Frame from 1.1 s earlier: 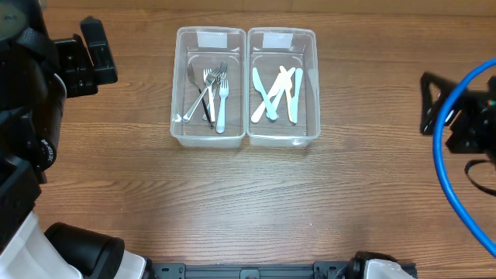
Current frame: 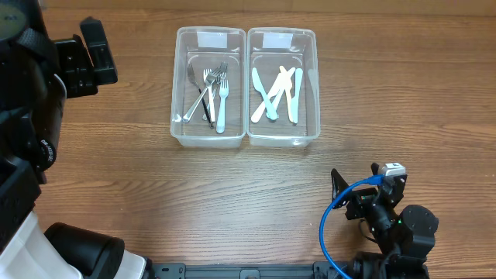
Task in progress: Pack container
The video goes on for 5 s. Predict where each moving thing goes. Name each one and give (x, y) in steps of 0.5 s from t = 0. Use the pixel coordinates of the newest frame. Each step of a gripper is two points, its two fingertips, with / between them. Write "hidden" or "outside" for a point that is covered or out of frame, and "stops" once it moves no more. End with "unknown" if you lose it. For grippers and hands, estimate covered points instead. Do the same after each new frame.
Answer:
robot's left gripper: (10, 37)/(91, 25) (10, 37)/(91, 25) (10, 37)/(91, 25) (10, 37)/(91, 25) (10, 37)/(91, 26) (2, 73)/(63, 41) (55, 140)/(99, 115) (84, 173)/(122, 152) (92, 178)/(127, 158) stops

